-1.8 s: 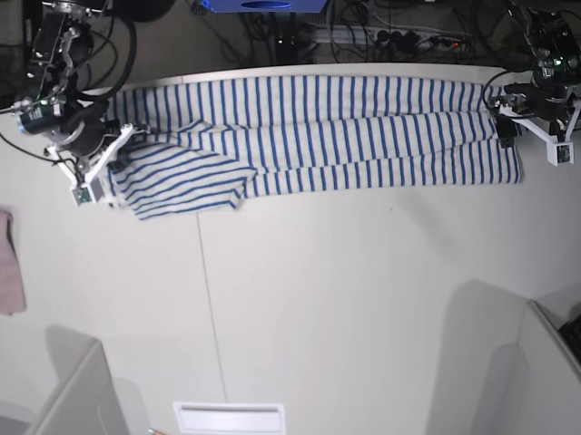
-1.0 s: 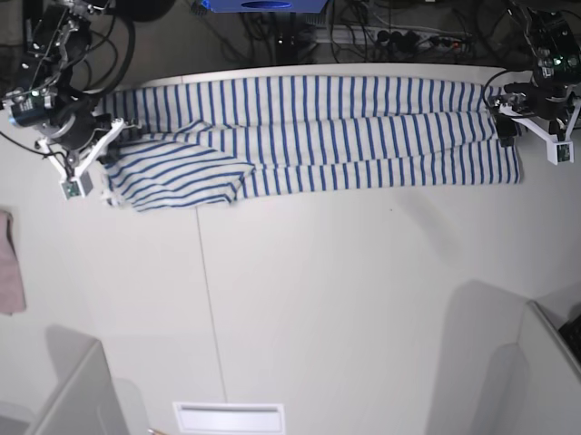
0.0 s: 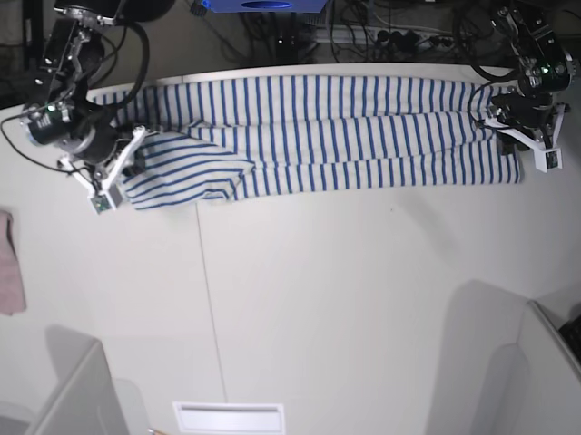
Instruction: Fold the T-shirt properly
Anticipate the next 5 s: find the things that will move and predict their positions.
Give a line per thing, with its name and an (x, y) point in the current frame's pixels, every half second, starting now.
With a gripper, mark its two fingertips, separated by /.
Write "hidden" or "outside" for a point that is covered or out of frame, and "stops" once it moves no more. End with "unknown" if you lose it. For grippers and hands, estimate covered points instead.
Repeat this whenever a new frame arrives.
blue and white striped T-shirt: (303, 137) (301, 169) (300, 188) (300, 188) (300, 188) (299, 188) (306, 188) (323, 185) (293, 186) (279, 187) (274, 188)
robot's left gripper: (517, 149)/(502, 152) (499, 152)/(499, 152) (505, 189)/(505, 189) (534, 185)/(534, 185) (530, 175)/(503, 195) (499, 192)/(466, 199) (491, 188)/(488, 189) (508, 189)/(504, 189) (439, 192)/(434, 191) (358, 196)/(353, 195) (334, 202)/(330, 202)
robot's right gripper: (142, 175)/(137, 176) (146, 187)/(146, 187) (133, 225)/(133, 225) (154, 216)/(154, 216) (178, 190)/(178, 190) (175, 190)/(175, 190) (175, 190)/(175, 190) (164, 189)/(164, 189) (165, 188)/(164, 188) (171, 188)/(171, 188) (171, 193)/(170, 193)

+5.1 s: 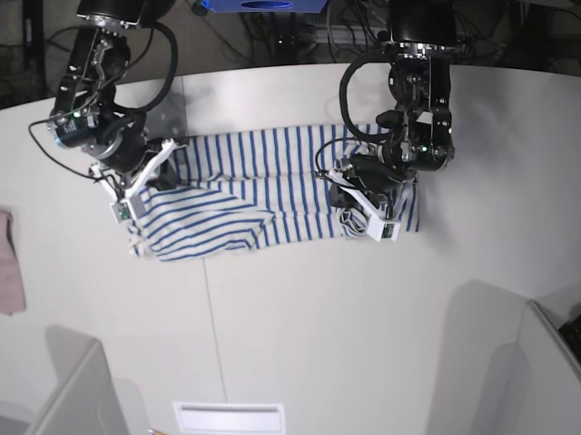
blue and white striped T-shirt: (273, 188) (272, 188) (271, 188) (271, 188) (268, 188) (267, 188) (267, 188) (267, 190) (274, 192) (283, 194) (292, 196)
robot's left gripper: (334, 203)/(329, 202) (321, 199)/(317, 198) (321, 201)/(293, 198) (266, 194)/(233, 185) (415, 181)/(414, 181) (470, 136)/(470, 136) (468, 159)/(468, 159) (415, 164)/(415, 164) (397, 172)/(397, 172) (394, 185)/(394, 185) (354, 188)/(354, 188)
robot's right gripper: (171, 193)/(170, 193) (170, 193)/(170, 194) (171, 193)/(170, 194) (165, 197)/(165, 197) (133, 216)/(102, 213) (142, 222)/(121, 211) (166, 217)/(145, 208) (166, 213)/(163, 213) (179, 243)/(175, 245) (246, 236)/(242, 237) (291, 229)/(287, 231)

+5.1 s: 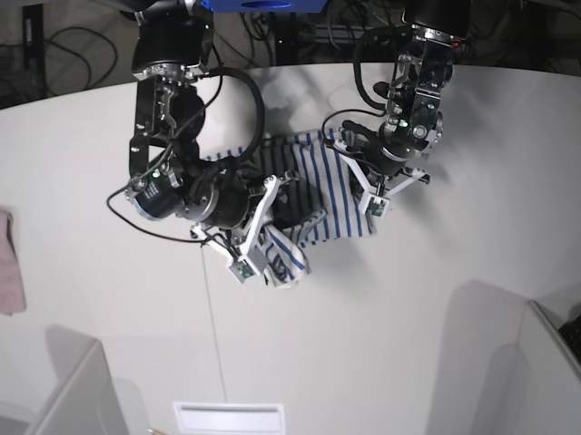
blue and white striped T-shirt: (290, 196) (293, 195) (296, 194) (298, 191) (300, 187) (300, 187) (300, 187) (300, 187) (301, 187) (294, 172) (298, 164)
robot's left gripper: (352, 188)/(352, 188) (354, 180)/(354, 180) (441, 163)/(441, 163) (475, 152)/(475, 152) (468, 144)/(467, 144) (409, 160)/(409, 159) (416, 176)/(382, 175) (374, 184)/(347, 200) (353, 188)/(337, 193) (334, 187)/(326, 183) (330, 204)/(325, 195)
robot's right gripper: (289, 230)/(285, 232) (326, 205)/(322, 207) (340, 196)/(333, 198) (390, 179)/(359, 192) (369, 191)/(354, 199) (236, 193)/(236, 193) (230, 176)/(230, 176) (229, 173)/(229, 173) (222, 179)/(222, 179) (140, 167)/(140, 167) (132, 122)/(132, 122)

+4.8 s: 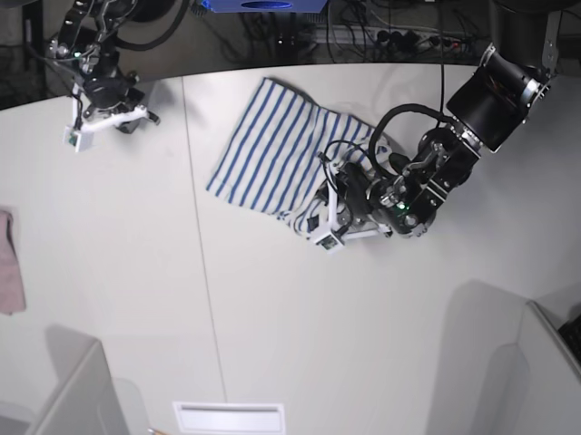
blue and white striped T-shirt: (295, 163) (303, 166) (290, 175) (278, 182) (277, 187) stops
robot's left gripper: (332, 193)/(325, 185) (321, 215)/(320, 204) (286, 220)/(286, 209) (274, 228)/(274, 218) (271, 237)/(273, 214) (271, 327)/(259, 269) (398, 254)/(398, 253) (435, 145)/(434, 145) (416, 24)/(416, 24) outside outside
robot's right gripper: (125, 135)/(125, 135) (139, 113)/(138, 113) (145, 119)/(144, 119) (143, 118)/(143, 118) (143, 118)/(143, 118) (144, 118)/(144, 117) (141, 118)/(141, 118) (115, 91)/(115, 91) (145, 9)/(145, 9) outside outside

